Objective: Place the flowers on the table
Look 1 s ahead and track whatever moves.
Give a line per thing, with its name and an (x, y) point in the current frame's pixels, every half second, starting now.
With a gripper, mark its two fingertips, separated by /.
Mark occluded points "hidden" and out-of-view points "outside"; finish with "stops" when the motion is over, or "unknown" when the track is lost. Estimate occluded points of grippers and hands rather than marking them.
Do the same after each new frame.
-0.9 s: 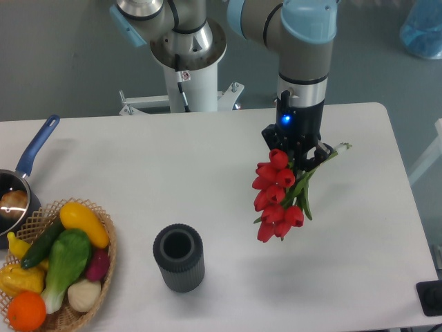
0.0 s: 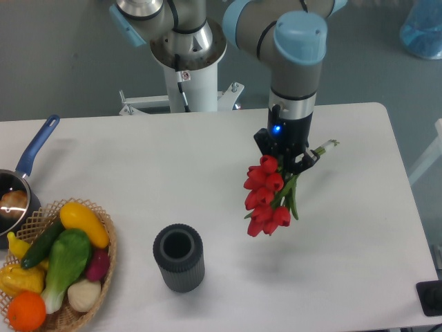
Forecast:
red tulip bouquet: (276, 190) (262, 199) (229, 209)
gripper: (284, 179)/(281, 177) (273, 190)/(264, 185) (278, 198)/(251, 180)

